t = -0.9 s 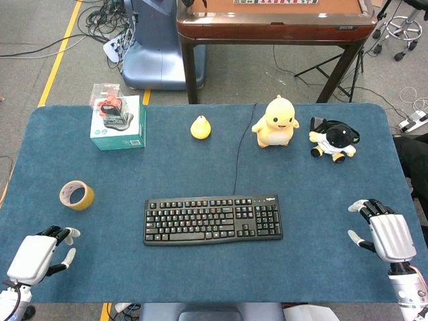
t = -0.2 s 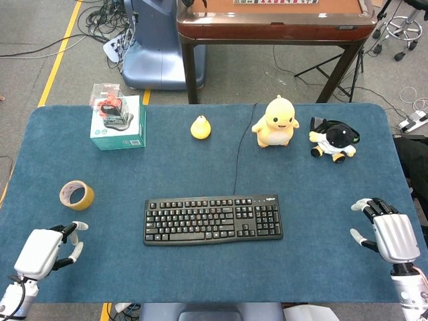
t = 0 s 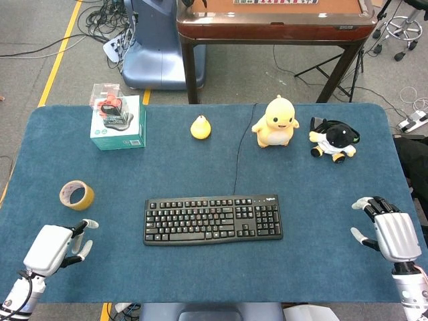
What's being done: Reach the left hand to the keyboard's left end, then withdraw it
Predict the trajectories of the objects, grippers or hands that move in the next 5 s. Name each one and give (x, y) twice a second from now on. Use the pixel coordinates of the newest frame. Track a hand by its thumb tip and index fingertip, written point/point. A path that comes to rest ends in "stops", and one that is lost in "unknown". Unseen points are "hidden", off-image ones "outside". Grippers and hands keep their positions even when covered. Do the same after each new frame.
left robot hand: (91, 241)/(98, 226) (117, 249)/(128, 233) (130, 248)/(143, 227) (133, 247)/(150, 226) (132, 247)/(144, 227) (132, 247)/(144, 227) (134, 246)/(150, 226) (138, 245)/(151, 225) (137, 245)/(150, 226) (138, 243)/(150, 224) (131, 241)/(142, 222)

